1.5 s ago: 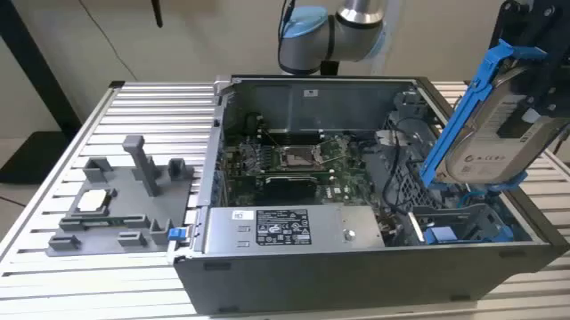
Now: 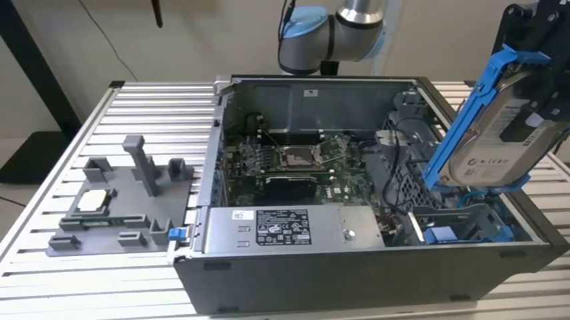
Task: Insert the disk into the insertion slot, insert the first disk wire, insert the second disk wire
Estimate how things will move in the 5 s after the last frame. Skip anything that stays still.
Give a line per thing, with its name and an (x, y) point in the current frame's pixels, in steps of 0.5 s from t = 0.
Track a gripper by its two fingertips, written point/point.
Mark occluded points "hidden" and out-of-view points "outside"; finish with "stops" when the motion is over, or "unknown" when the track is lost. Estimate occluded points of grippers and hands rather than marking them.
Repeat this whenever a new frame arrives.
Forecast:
hard disk in blue caddy: (503, 125) (503, 131) (503, 136) (502, 143) (499, 151) (495, 159) (493, 163) (490, 167) (488, 171) (487, 173) (485, 175)
gripper: (485, 95)/(542, 148) (486, 99)/(543, 153) (486, 104)/(542, 159) (484, 111)/(539, 166) (482, 119)/(535, 175) (480, 126)/(531, 182) (477, 130)/(527, 187) (474, 132)/(522, 189) (474, 135)/(521, 192) (473, 136)/(518, 193) (472, 138)/(516, 195)

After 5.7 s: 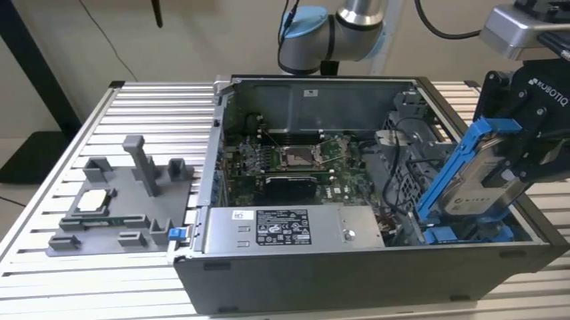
hard disk in blue caddy: (484, 178) (483, 180) (480, 183) (478, 186) (469, 200) (460, 213) (450, 227) (441, 241) stops
gripper: (472, 140)/(516, 198) (471, 143)/(514, 200) (469, 145)/(512, 202) (468, 147)/(509, 205) (466, 149)/(507, 207) (464, 152)/(504, 209) (462, 153)/(500, 210) (460, 154)/(497, 211) (459, 155)/(497, 211) (461, 152)/(499, 208) (461, 145)/(499, 202)

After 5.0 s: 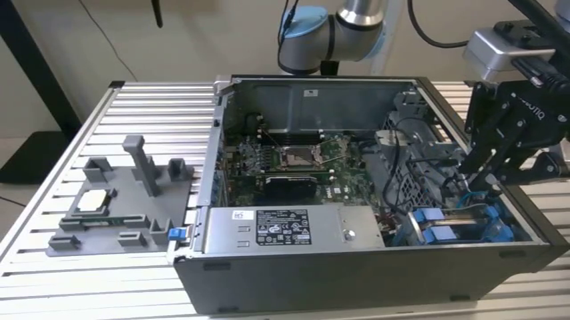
gripper: (461, 145)/(499, 202) (456, 139)/(492, 195) (450, 130)/(482, 185) (447, 127)/(476, 182) (444, 131)/(471, 186) (442, 125)/(467, 181) (442, 124)/(466, 180) (443, 126)/(467, 182) stops

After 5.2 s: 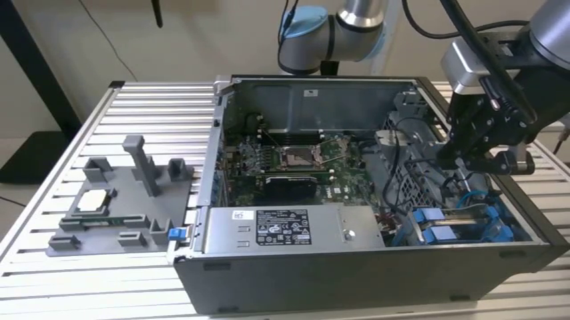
black disk wire: (429, 163) (429, 163) (430, 164) (430, 165) (430, 165) (432, 169) (434, 171) (435, 172) stops
gripper: (441, 127)/(464, 184) (440, 127)/(464, 184) (446, 159)/(446, 159) (446, 160)/(446, 160) (449, 167)/(449, 167) (453, 173)/(453, 173) (458, 177)/(458, 177) (462, 180)/(462, 180) (464, 182)/(464, 182) (465, 182)/(465, 182) (468, 188)/(468, 188)

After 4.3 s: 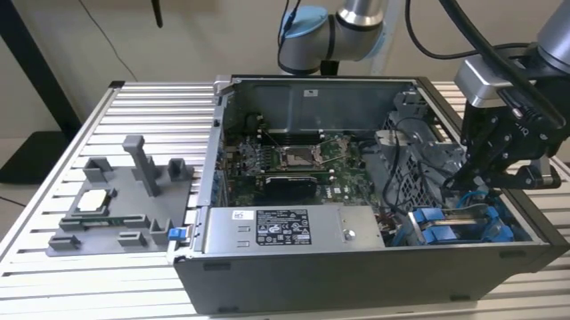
black disk wire: (436, 172) (438, 173) (440, 173) (443, 172) (445, 172) (447, 171) (449, 170) stops
gripper: (465, 182)/(465, 182) (467, 185)/(467, 185) (470, 189)/(470, 189) (473, 190)/(473, 190) (475, 192)/(475, 192) (478, 194)/(478, 194) (480, 196)/(480, 196) (479, 197)/(479, 197) (479, 199)/(479, 199) stops

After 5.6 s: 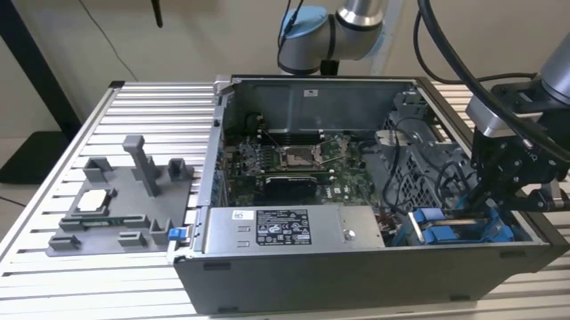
gripper: (477, 204)/(477, 204) (477, 204)/(477, 204) (477, 204)/(477, 204) (477, 204)/(477, 204) (478, 204)/(478, 204) (477, 204)/(477, 204) (474, 205)/(474, 205) (472, 208)/(472, 208) (460, 178)/(494, 232) (464, 171)/(501, 225) (469, 163)/(507, 218)

